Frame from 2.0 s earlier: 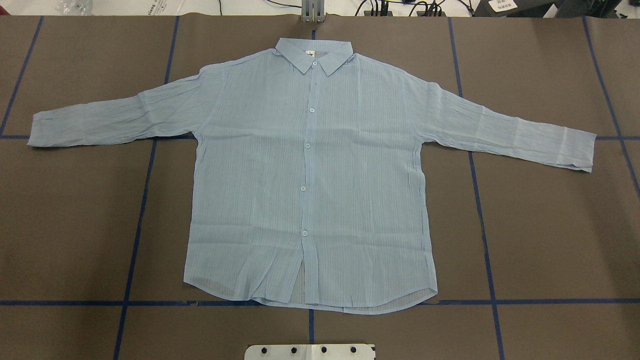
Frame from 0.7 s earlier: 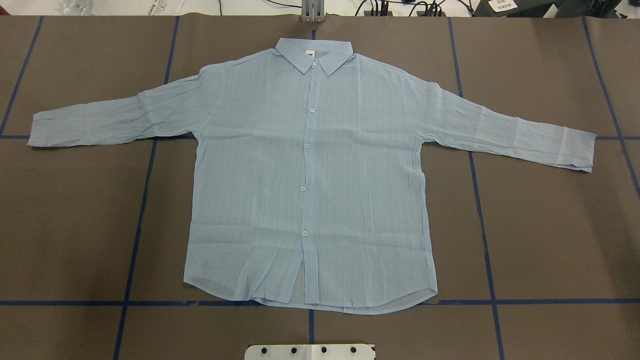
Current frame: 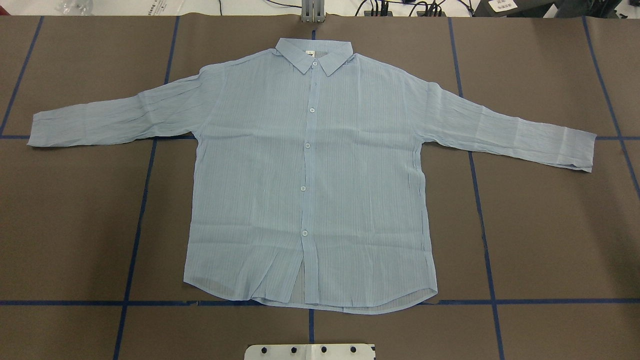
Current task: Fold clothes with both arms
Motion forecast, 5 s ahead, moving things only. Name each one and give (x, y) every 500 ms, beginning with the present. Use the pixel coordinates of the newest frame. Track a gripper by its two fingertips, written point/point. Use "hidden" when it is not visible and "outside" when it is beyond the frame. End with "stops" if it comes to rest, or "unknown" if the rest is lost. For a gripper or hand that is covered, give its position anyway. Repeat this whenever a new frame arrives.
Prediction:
robot's right gripper: outside outside (589, 119)/(618, 111) (581, 133)/(601, 127) (588, 141)/(604, 136) (589, 137)/(596, 135) (589, 137)/(597, 135) (591, 138)/(596, 137) (593, 135)/(593, 135) (575, 110)/(575, 110) (539, 77)/(539, 77)

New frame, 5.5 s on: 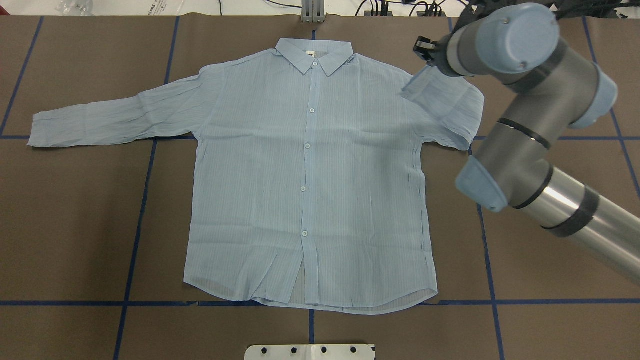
robot's left gripper: outside outside outside outside outside outside outside outside/(13, 110) (15, 123)/(35, 125) (27, 134)/(46, 136) (27, 139)/(46, 141)
robot's right gripper: (431, 62)/(431, 62) (337, 53)/(337, 53) (288, 59)/(288, 59) (264, 77)/(273, 81) (233, 54)/(269, 68) (267, 30)/(307, 42) (359, 10)/(402, 15) (471, 8)/(512, 7) (498, 14)/(539, 12) stops

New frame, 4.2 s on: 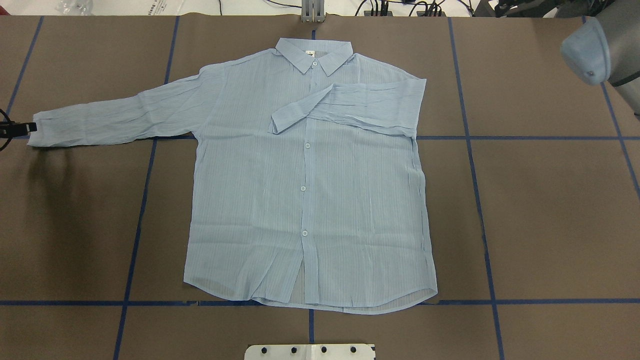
light blue button-up shirt: (289, 175) (289, 175) (289, 175) (289, 175) (291, 175) (298, 176) (303, 177) (307, 179) stops
robot's left gripper: (22, 129)/(42, 131) (26, 137)/(46, 139) (29, 140)/(48, 142) (39, 142)/(41, 142) (59, 135)/(60, 135) (113, 85)/(113, 85) (215, 67)/(215, 67) (300, 75)/(300, 75) (341, 89)/(341, 89) (361, 125)/(361, 125) (362, 139)/(382, 140)

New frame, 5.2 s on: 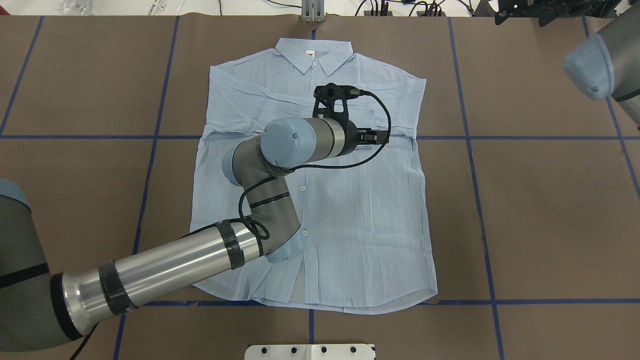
robot's left gripper: (352, 132)/(382, 134) (297, 115)/(330, 122) (222, 137)/(257, 147) (176, 221)/(211, 225) (168, 275)/(202, 276) (188, 282)/(205, 282) (187, 284)/(202, 283) (182, 286)/(197, 285) (181, 286)/(196, 285) (185, 279)/(200, 279) (195, 275)/(207, 275)
robot's right gripper: (494, 23)/(535, 25) (442, 55)/(483, 61) (419, 149)/(460, 158) (423, 231)/(465, 239) (420, 242)/(462, 249) stops

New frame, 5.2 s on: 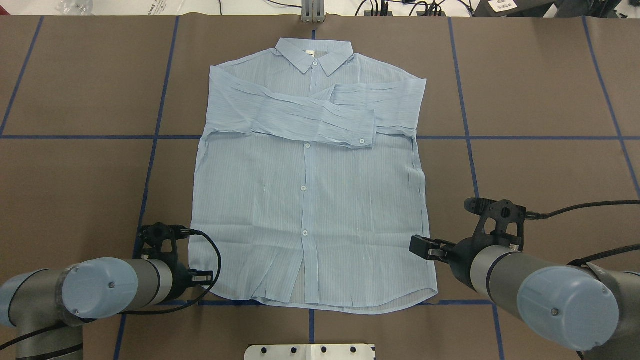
robot's left gripper: (195, 274)/(208, 274) (199, 266)/(200, 266) (198, 260)/(198, 260) (206, 259)/(206, 259) (213, 258)/(213, 258) (216, 256)/(216, 256) stops
robot's right gripper: (417, 241)/(459, 249) (417, 241)/(459, 249) (416, 242)/(458, 249) (420, 250)/(460, 258) (429, 265)/(459, 273) (434, 276)/(450, 281) (434, 284)/(447, 288) (432, 289)/(444, 292) (425, 291)/(436, 294) (422, 292)/(433, 294) (425, 290)/(426, 291)

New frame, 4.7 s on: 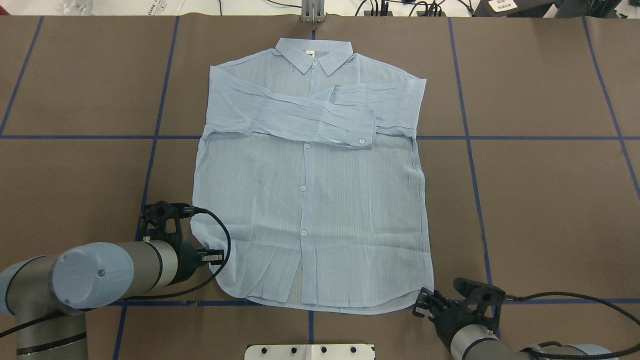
light blue button-up shirt: (312, 180) (312, 180) (311, 201) (309, 225) (308, 246) (308, 203) (307, 183) (308, 176) (309, 175) (309, 171) (309, 169)
robot's left gripper: (215, 253)/(215, 253) (215, 253)/(216, 253) (218, 253)/(218, 253) (187, 286)/(188, 286) (163, 304)/(164, 304) (202, 206)/(202, 206) (205, 147)/(205, 147) (214, 129)/(214, 129) (216, 129)/(217, 129) (213, 110)/(213, 110) (199, 111)/(220, 111)
robot's right gripper: (421, 291)/(431, 293) (425, 290)/(425, 290) (430, 286)/(430, 286) (455, 316)/(455, 316) (458, 306)/(458, 306) (419, 234)/(419, 234) (411, 153)/(411, 153) (409, 124)/(409, 124) (414, 123)/(414, 123) (416, 116)/(416, 116) (412, 116)/(423, 120)

